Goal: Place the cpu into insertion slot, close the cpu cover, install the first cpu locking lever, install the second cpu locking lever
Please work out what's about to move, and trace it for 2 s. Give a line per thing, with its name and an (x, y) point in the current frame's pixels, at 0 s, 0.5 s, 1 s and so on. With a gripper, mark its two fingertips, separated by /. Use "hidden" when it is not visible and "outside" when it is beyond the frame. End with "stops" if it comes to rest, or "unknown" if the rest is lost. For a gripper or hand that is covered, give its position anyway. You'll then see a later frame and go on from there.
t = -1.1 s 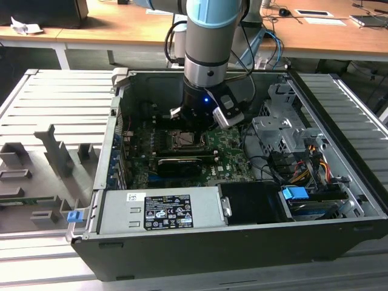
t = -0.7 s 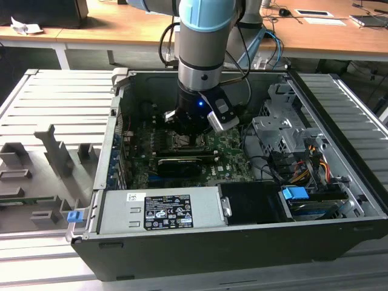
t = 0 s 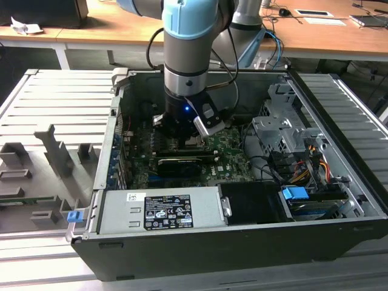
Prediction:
gripper: (181, 149)/(181, 149) (180, 152)/(179, 152) (178, 151)/(178, 151) (173, 153)/(172, 153) (173, 153)/(172, 153)

